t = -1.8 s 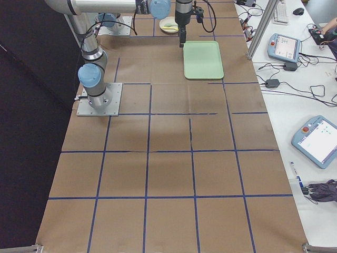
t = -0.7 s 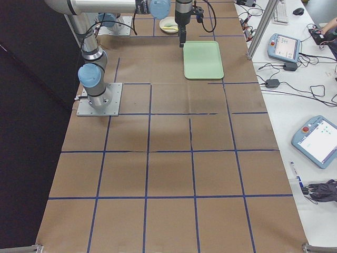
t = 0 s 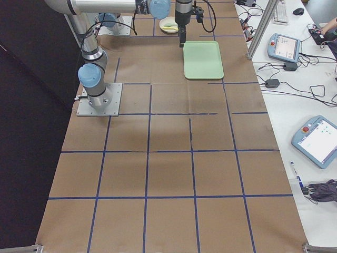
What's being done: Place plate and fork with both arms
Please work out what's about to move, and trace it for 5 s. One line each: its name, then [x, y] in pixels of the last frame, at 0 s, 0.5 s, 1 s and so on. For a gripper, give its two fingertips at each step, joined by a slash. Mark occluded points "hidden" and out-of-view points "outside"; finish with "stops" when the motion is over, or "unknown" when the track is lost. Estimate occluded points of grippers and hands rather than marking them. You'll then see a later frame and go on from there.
white round plate: [172, 25] [172, 25] [172, 25] [172, 25] [172, 25] [172, 25] [172, 25] [172, 26] [173, 25] [174, 24] [180, 25]
yellow plastic fork: [172, 28] [172, 28] [172, 28] [172, 28] [172, 28] [172, 28] [172, 28] [172, 29] [173, 28] [174, 27] [180, 28]
pale green spoon: [173, 25] [173, 25] [173, 25] [173, 25] [173, 25] [173, 25] [173, 25] [173, 25] [174, 25] [175, 24] [181, 25]
robot's left gripper: outside outside outside outside/[169, 1] [172, 4]/[172, 8] [173, 14]/[172, 18] [172, 18]/[171, 20] [172, 19]/[172, 21] [172, 19]/[172, 19] [174, 18]/[174, 18] [176, 19]/[176, 19]

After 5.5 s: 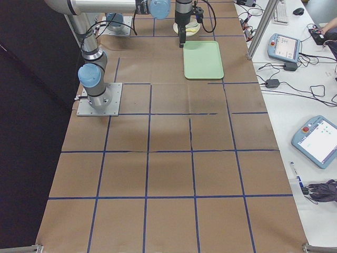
white round plate: [187, 27] [198, 39] [203, 46] [203, 50] [204, 53] [205, 55] stops
yellow plastic fork: [187, 31] [198, 43] [203, 50] [203, 54] [204, 58] [205, 59] stops
pale green spoon: [188, 27] [199, 39] [204, 46] [205, 50] [205, 53] stops
robot's left gripper: [186, 21]/[186, 21] [198, 32]/[198, 32] [203, 40]/[203, 40] [203, 44]/[203, 45] [203, 46]/[203, 46] [204, 47]/[204, 47] [204, 47]/[204, 47] [204, 44]/[205, 45] [199, 23]/[199, 27] outside/[180, 4] outside
robot's right gripper: [180, 37]/[181, 47] [180, 37]/[181, 47] [180, 36]/[181, 47] [180, 35]/[181, 46] [180, 35]/[181, 46] [180, 36]/[181, 46] [180, 36]/[181, 47] [180, 36]/[181, 46] [181, 36]/[182, 47] [184, 34]/[185, 45] [191, 35]/[192, 45]

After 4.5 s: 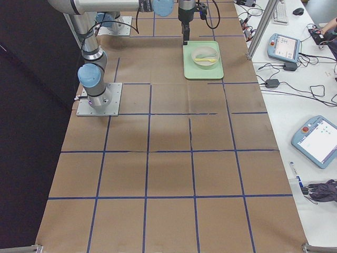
robot's left gripper: outside/[180, 4] outside outside outside outside outside stops
robot's right gripper: [184, 34]/[185, 45] [191, 35]/[192, 45] [199, 34]/[200, 43] [204, 36]/[205, 45] [205, 44]/[206, 53] [205, 51]/[206, 58] [204, 55]/[205, 60] [204, 57]/[204, 61] [204, 58]/[205, 62] stops

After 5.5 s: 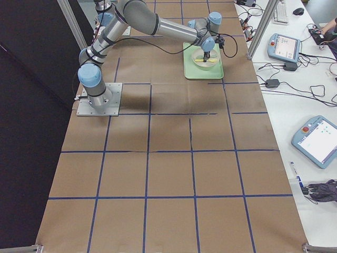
yellow plastic fork: [206, 61] [206, 58] [206, 56] [205, 56] [204, 65] [204, 72] [205, 73] stops
robot's right gripper: [204, 60]/[204, 62] [206, 56]/[206, 57] [205, 49]/[205, 50] [203, 56]/[203, 58] [202, 67]/[202, 68] [202, 72]/[202, 74] [204, 73]/[204, 75] [205, 65]/[206, 73] [200, 56]/[202, 65] [188, 47]/[189, 57] [176, 40]/[177, 50]

